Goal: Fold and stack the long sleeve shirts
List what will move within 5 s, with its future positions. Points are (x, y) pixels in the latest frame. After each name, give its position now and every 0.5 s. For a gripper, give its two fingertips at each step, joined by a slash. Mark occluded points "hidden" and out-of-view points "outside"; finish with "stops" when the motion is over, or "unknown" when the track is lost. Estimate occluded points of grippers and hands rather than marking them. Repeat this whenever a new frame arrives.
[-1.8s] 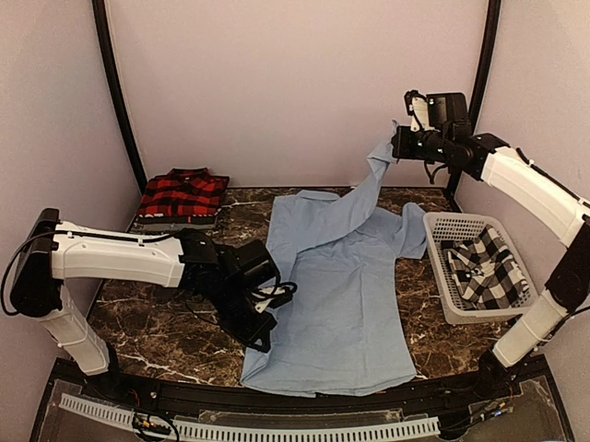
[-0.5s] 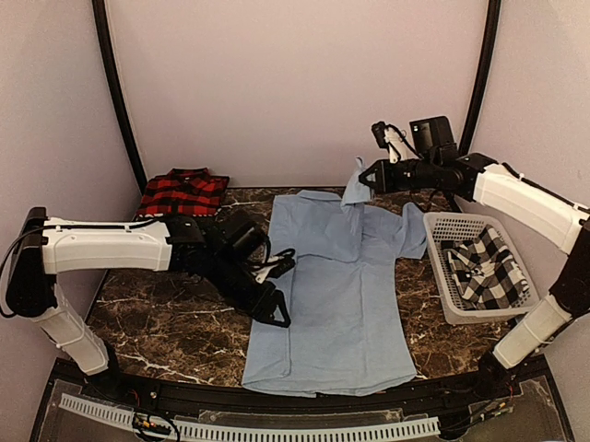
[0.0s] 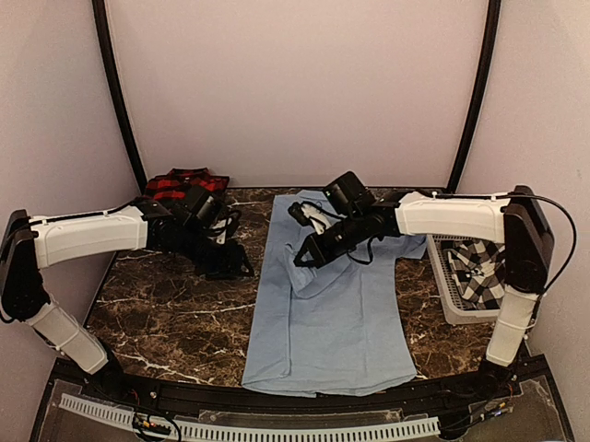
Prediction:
light blue long sleeve shirt: (330, 296) (330, 296) (330, 296) (330, 296) (331, 296) (331, 296) (331, 296) (330, 296) (310, 297) (289, 300) (289, 300)
robot's left gripper: (238, 278)/(254, 274) (234, 277)/(250, 275) (228, 285)/(244, 283) (228, 287)/(243, 284) (228, 288)/(243, 285) (235, 298)/(251, 294) (250, 308)/(263, 306) (261, 294)/(262, 294) (239, 291)/(240, 291) (216, 297)/(218, 297) (224, 255)/(239, 252)
robot's right gripper: (296, 264)/(296, 263) (281, 287)/(281, 287) (280, 318)/(281, 318) (282, 336)/(282, 336) (278, 341)/(285, 336) (276, 322)/(289, 314) (309, 266)/(326, 263) (319, 261)/(337, 258) (330, 249)/(348, 249) (345, 253)/(363, 253) (379, 254)/(399, 259)

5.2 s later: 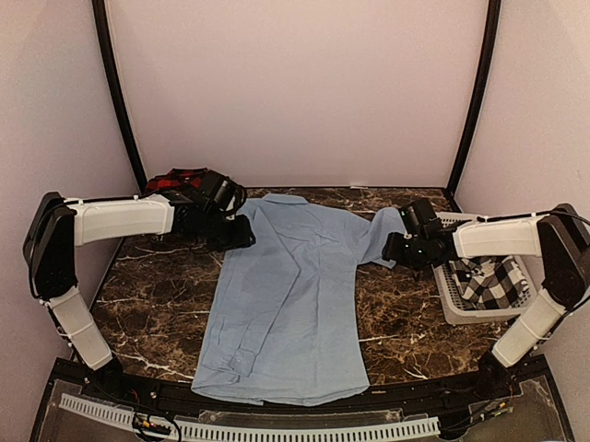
light blue long sleeve shirt: (289, 300) (289, 300) (279, 291) stops
robot's left gripper: (239, 244)/(254, 241) (258, 254)/(271, 252) (248, 250)/(260, 246) (248, 249)/(260, 245) (252, 249)/(263, 245) (252, 238)/(264, 233) (249, 227)/(261, 222) (250, 231)/(263, 226) (268, 230)/(281, 227) (293, 242)/(310, 243) (298, 245)/(317, 249)
robot's right gripper: (384, 250)/(404, 257) (387, 253)/(405, 261) (389, 245)/(393, 247) (402, 219)/(403, 219) (360, 193)/(360, 193) (323, 250)/(340, 243) (352, 264)/(369, 265) (348, 260)/(357, 263) (350, 263)/(350, 263) (332, 240)/(332, 240) (313, 230)/(313, 230)

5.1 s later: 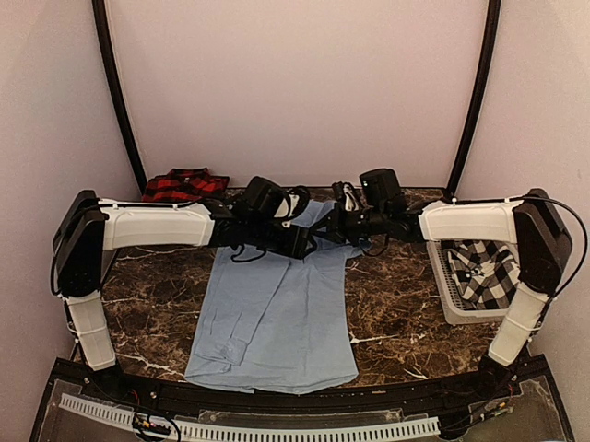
light blue long sleeve shirt: (277, 293) (277, 293) (277, 293) (275, 292) (274, 292) (272, 291) (276, 290) (290, 290) (300, 291) (307, 291) (306, 290)
robot's left gripper: (298, 244)/(316, 248) (308, 240)/(309, 240) (286, 225)/(287, 225) (250, 181)/(251, 180) (233, 182)/(233, 182) (218, 181)/(219, 181) (225, 185)/(225, 185) (244, 201)/(245, 201) (246, 200)/(247, 199) stops
robot's right gripper: (309, 232)/(310, 232) (307, 229)/(311, 232) (336, 224)/(348, 229) (347, 252)/(360, 256) (340, 278)/(354, 281) (336, 280)/(347, 282) (342, 281)/(342, 281) (360, 263)/(368, 264) (374, 292)/(387, 292) (401, 327)/(413, 328) (403, 335)/(407, 335)

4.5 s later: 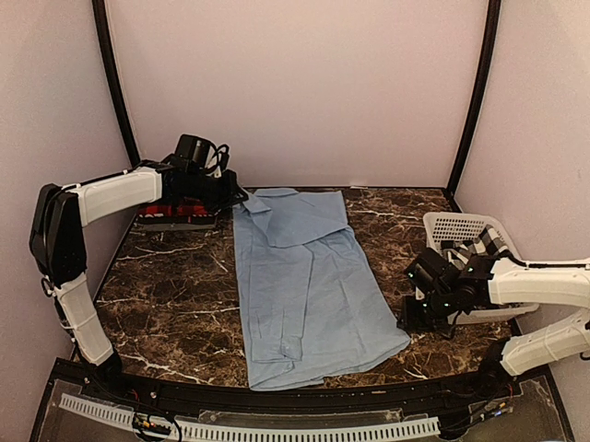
light blue long sleeve shirt: (307, 291) (306, 290) (304, 290) (294, 287) (288, 284) (285, 283) (284, 282) (281, 283) (279, 283) (278, 285) (277, 288)
robot's left gripper: (247, 199)/(248, 198) (247, 197)/(247, 197) (242, 180)/(242, 180) (211, 166)/(211, 165) (197, 163)/(197, 162) (191, 142)/(191, 142) (190, 136)/(191, 136) (192, 136)/(192, 135) (190, 134)/(190, 133) (184, 139)/(185, 139) (193, 163)/(193, 163)
robot's right gripper: (399, 324)/(412, 325) (402, 335)/(409, 335) (391, 331)/(391, 331) (358, 346)/(358, 346) (336, 343)/(336, 342) (323, 346)/(323, 345) (317, 349)/(317, 349) (313, 350)/(313, 350) (302, 350)/(303, 350) (304, 359)/(304, 359) (299, 366)/(310, 362)

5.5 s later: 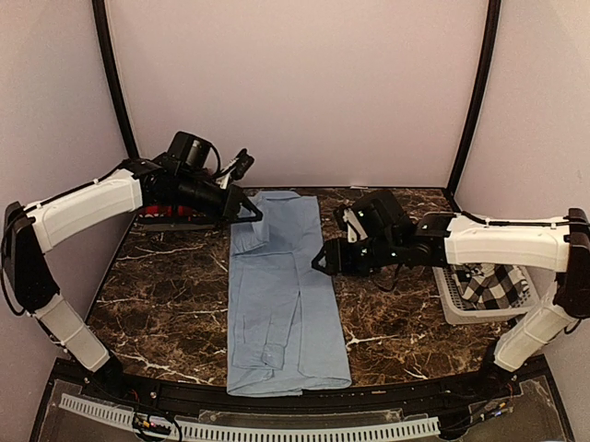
light blue long sleeve shirt: (284, 298) (284, 298) (284, 298) (284, 298) (284, 298) (284, 298) (284, 296) (291, 279) stops
robot's left gripper: (259, 217)/(260, 217) (288, 282)/(288, 282) (295, 309)/(295, 309) (294, 312)/(305, 316) (263, 246)/(274, 245) (264, 243)/(273, 240) (271, 240)/(280, 237) (286, 223)/(295, 220) (280, 215)/(289, 212) (266, 232)/(276, 230) (262, 240)/(271, 238)
robot's right gripper: (312, 266)/(332, 268) (334, 270)/(353, 272) (333, 271)/(352, 274) (336, 277)/(355, 279) (317, 269)/(331, 271) (287, 259)/(296, 260) (295, 271)/(303, 273) (304, 253)/(311, 257) (303, 249)/(311, 253) (310, 240)/(319, 244) (326, 255)/(336, 258)

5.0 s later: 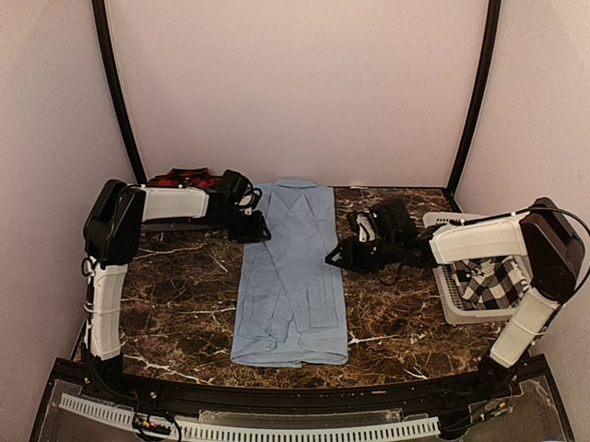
robot's left gripper: (260, 240)/(270, 237) (233, 261)/(244, 257) (218, 303)/(229, 298) (217, 325)/(228, 321) (215, 332)/(225, 328) (215, 336)/(226, 333) (219, 349)/(231, 345) (223, 358)/(235, 354) (232, 361)/(241, 358) (232, 354)/(244, 350) (229, 336)/(242, 331)
robot's right gripper: (326, 261)/(335, 264) (327, 319)/(337, 320) (333, 345)/(351, 346) (339, 349)/(353, 351) (327, 340)/(336, 341) (332, 358)/(341, 358) (342, 359)/(353, 359) (342, 358)/(352, 360) (340, 357)/(349, 360) (342, 350)/(351, 354) (338, 330)/(347, 336)

